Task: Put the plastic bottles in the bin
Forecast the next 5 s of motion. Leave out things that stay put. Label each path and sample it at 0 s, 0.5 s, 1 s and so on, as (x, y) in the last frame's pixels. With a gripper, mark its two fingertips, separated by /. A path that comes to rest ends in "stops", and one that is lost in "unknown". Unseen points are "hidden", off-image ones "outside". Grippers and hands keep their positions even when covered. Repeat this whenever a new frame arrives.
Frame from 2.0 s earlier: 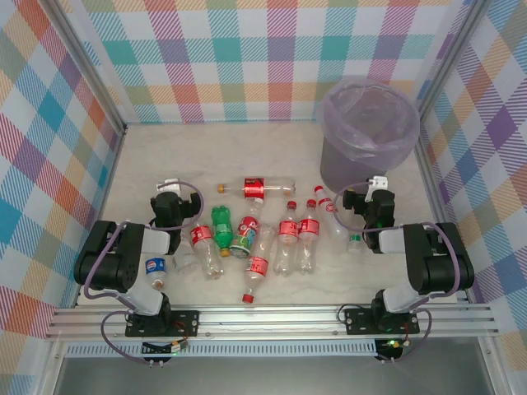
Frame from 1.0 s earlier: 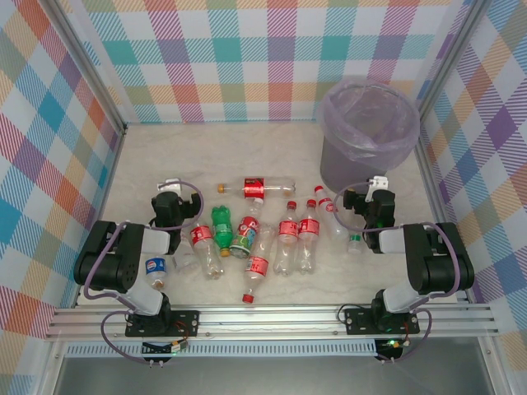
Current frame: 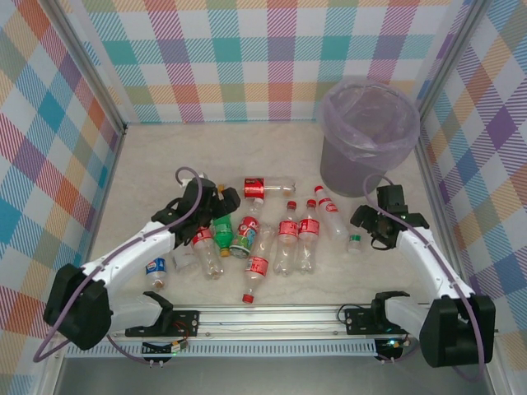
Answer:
clear bottle with green label: (361, 228) (361, 228) (361, 228) (361, 228) (361, 228) (361, 228) (361, 228) (363, 228) (375, 228) (398, 177) (403, 139)
robot's left gripper: (207, 208)/(233, 197) (213, 209)/(237, 197) (216, 196)/(243, 186) (230, 169)/(256, 160) (222, 179)/(245, 164) (213, 194)/(238, 179) (213, 189)/(238, 176) (216, 191)/(240, 178) (224, 187)/(248, 174) (227, 178)/(251, 165) (205, 187)/(234, 178)
robot's right gripper: (359, 220)/(381, 233) (348, 220)/(370, 233) (356, 222)/(373, 232) (380, 218)/(395, 230) (413, 180)/(431, 191) (385, 143)/(407, 151) (356, 220)/(382, 234) (351, 216)/(372, 230) (370, 221)/(383, 230) (409, 190)/(424, 202) (394, 98)/(409, 106)

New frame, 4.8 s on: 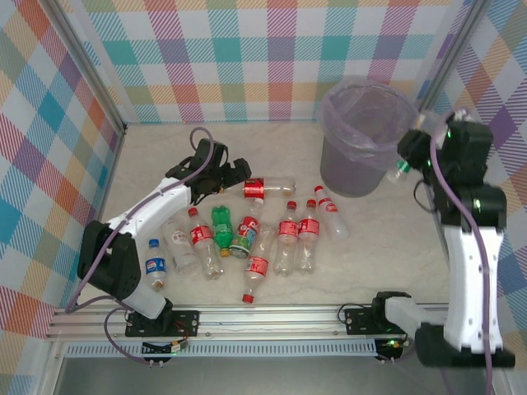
clear bottle with green label: (413, 146) (388, 128) (368, 114) hidden hidden hidden hidden hidden hidden hidden hidden
small blue-label Pepsi bottle: (156, 266) (156, 266) (156, 266) (157, 267) (159, 263) (158, 240) (157, 217) (239, 194) (301, 193) (308, 188) (309, 188)
red-capped cola bottle: (308, 238) (308, 238) (308, 238) (308, 238) (308, 238) (308, 238) (308, 238) (310, 239) (324, 242) (339, 247) (340, 248)
slim red-capped clear bottle: (331, 214) (331, 214) (331, 214) (331, 214) (331, 214) (331, 214) (331, 214) (332, 214) (348, 207) (360, 204) (360, 203)
robot's left gripper: (218, 182)/(243, 171) (182, 206)/(212, 198) (152, 240)/(178, 221) (140, 261)/(161, 236) (150, 276)/(166, 249) (157, 275)/(168, 256) (151, 236)/(160, 219) (236, 169)/(249, 161) (259, 162)/(276, 159) (241, 185)/(261, 180) (241, 188)/(260, 181)
robot's right gripper: (409, 137)/(425, 147) (373, 82)/(388, 89) (352, 116)/(365, 121) (345, 119)/(370, 127) (355, 109)/(383, 119) (355, 123)/(383, 135) (357, 129)/(384, 140) (322, 131)/(343, 138) (311, 144)/(331, 154) (340, 200)/(363, 208) (354, 216)/(373, 232)

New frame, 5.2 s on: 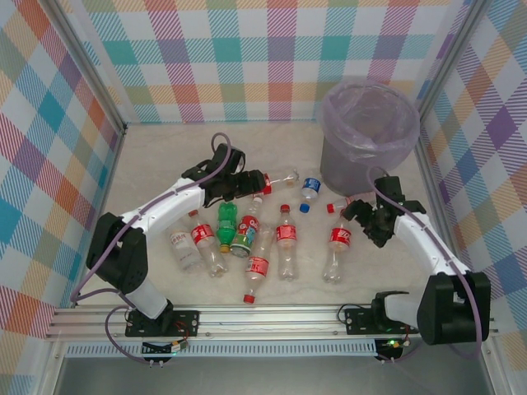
red-capped cola bottle: (338, 247) (332, 246) (332, 246) (333, 244) (339, 228) (353, 165) (389, 94) (385, 107) (380, 121) (366, 139) (359, 146)
robot's left gripper: (241, 190)/(260, 184) (247, 192)/(266, 184) (251, 190)/(268, 182) (251, 188)/(268, 179) (251, 185)/(268, 176) (249, 184)/(266, 174) (221, 187)/(239, 177) (162, 232)/(180, 217) (168, 262)/(186, 243) (172, 265)/(190, 245) (177, 262)/(191, 246)
robot's right gripper: (347, 217)/(368, 236) (329, 226)/(350, 241) (329, 227)/(348, 241) (333, 230)/(347, 240) (339, 209)/(353, 218) (346, 131)/(362, 136) (413, 59)/(428, 70) (395, 89)/(409, 99) (381, 103)/(395, 112) (379, 100)/(397, 110) (375, 90)/(396, 99)

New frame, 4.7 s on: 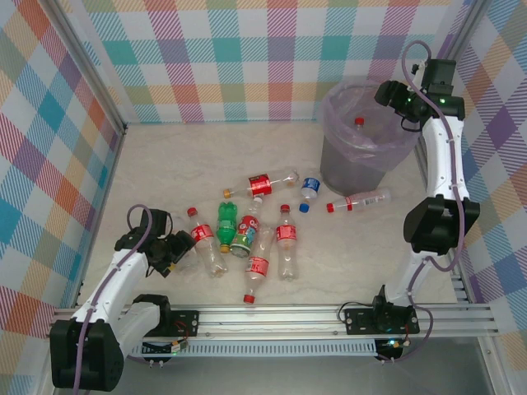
clear bottle with white label: (181, 244) (178, 245) (172, 237) (184, 216) (226, 197) (267, 178) (292, 166) (292, 165) (294, 167) (291, 165) (309, 137)
robot's left gripper: (174, 265)/(190, 246) (177, 261)/(192, 244) (166, 260)/(181, 246) (173, 218)/(187, 206) (244, 171)/(258, 166) (273, 176)/(286, 175) (292, 182)/(304, 183) (288, 183)/(300, 185) (288, 184)/(300, 188) (283, 179)/(298, 183) (273, 175)/(297, 181)
robot's right gripper: (379, 95)/(399, 105) (372, 97)/(395, 106) (364, 129)/(385, 138) (366, 148)/(388, 155) (309, 144)/(327, 146) (298, 155)/(316, 158) (305, 151)/(328, 161) (294, 150)/(315, 163) (294, 146)/(308, 155) (289, 138)/(300, 145) (292, 128)/(303, 133)

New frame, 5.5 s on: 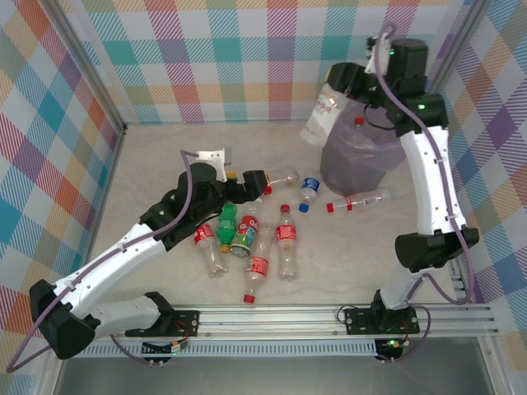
clear bottle with white label: (327, 109) (384, 96) (373, 108) (364, 118) hidden hidden hidden hidden hidden hidden hidden
red-capped cola bottle: (207, 244) (207, 244) (207, 244) (207, 244) (207, 244) (207, 234) (208, 210) (218, 185) (260, 165) (279, 168) (287, 168)
robot's left gripper: (235, 175)/(262, 173) (179, 213)/(202, 195) (186, 237)/(210, 221) (193, 251)/(218, 236) (197, 258)/(220, 242) (200, 256)/(217, 244) (196, 236)/(211, 228) (213, 190)/(227, 185) (255, 171)/(267, 171) (275, 180)/(287, 182) (279, 180)/(292, 182)
robot's right gripper: (330, 75)/(343, 79) (397, 58)/(412, 65) (384, 78)/(399, 84) (357, 111)/(370, 116) (351, 117)/(372, 124) (363, 98)/(388, 104) (364, 130)/(390, 138) (328, 157)/(348, 164) (290, 154)/(312, 162) (280, 148)/(302, 156) (280, 150)/(294, 156)

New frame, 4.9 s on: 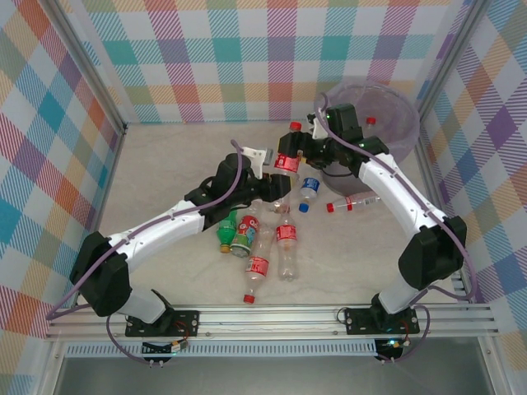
red-capped cola bottle: (286, 170) (292, 164) (327, 145) (364, 125) (386, 114) (377, 124) (369, 134) (363, 141) stops
robot's left gripper: (280, 179)/(291, 181) (273, 176)/(297, 179) (221, 181)/(249, 177) (193, 212)/(219, 201) (208, 223)/(233, 215) (215, 225)/(239, 217) (216, 215)/(241, 208) (199, 201)/(227, 194) (202, 235)/(228, 229) (209, 238)/(231, 233) (214, 235)/(229, 231)
robot's right gripper: (279, 149)/(296, 156) (286, 146)/(299, 152) (342, 74)/(358, 78) (396, 69)/(417, 74) (382, 100)/(401, 103) (372, 121)/(390, 124) (369, 111)/(400, 116) (367, 104)/(400, 112) (339, 155)/(363, 164) (335, 159)/(355, 169) (336, 159)/(357, 169)

